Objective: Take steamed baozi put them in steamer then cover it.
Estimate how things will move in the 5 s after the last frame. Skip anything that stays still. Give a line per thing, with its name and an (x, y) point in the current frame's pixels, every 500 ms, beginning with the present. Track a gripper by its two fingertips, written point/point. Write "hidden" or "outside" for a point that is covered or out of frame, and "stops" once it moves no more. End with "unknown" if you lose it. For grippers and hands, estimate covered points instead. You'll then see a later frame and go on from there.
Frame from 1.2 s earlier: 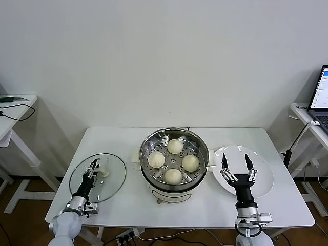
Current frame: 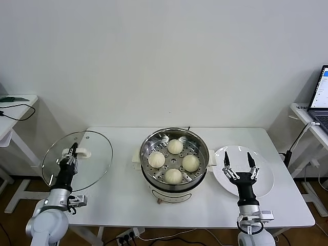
glass lid with white handle: (77, 161) (102, 151) (135, 147) (151, 152) (163, 155) (168, 153) (169, 153) (170, 152) (173, 153) stops
robot's left gripper: (76, 145)/(77, 146) (96, 133)/(97, 134) (130, 126)/(131, 128) (153, 132)/(154, 134) (162, 135)/(162, 137) (168, 133)/(168, 135) (170, 134)/(170, 136) (171, 133)/(171, 135) (174, 134)/(173, 136) (175, 135)/(175, 137) (176, 136)/(176, 138)
robot's right gripper: (251, 154)/(229, 153) (256, 154)/(234, 152) (258, 153)/(236, 150) (255, 153)/(233, 150) (252, 154)/(230, 152) (251, 155)/(229, 153) (249, 156)/(227, 154) (246, 156)/(225, 155) (245, 157)/(223, 156) (243, 157)/(222, 156) (241, 157)/(220, 157)

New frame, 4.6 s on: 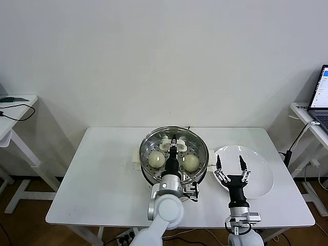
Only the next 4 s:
robot's left gripper: (175, 135)/(175, 137) (176, 136)/(176, 138) (175, 135)/(174, 138) (176, 131)/(177, 144) (165, 137)/(168, 151) (131, 144)/(140, 159) (82, 144)/(108, 153) (64, 155)/(93, 159) (63, 159)/(92, 161)
robot's right gripper: (243, 157)/(221, 156) (241, 158)/(220, 157) (240, 157)/(219, 157) (240, 157)/(219, 157) (241, 155)/(220, 155) (239, 152)/(217, 152) (242, 149)/(219, 150) (245, 148)/(222, 148) (251, 150)/(227, 150)

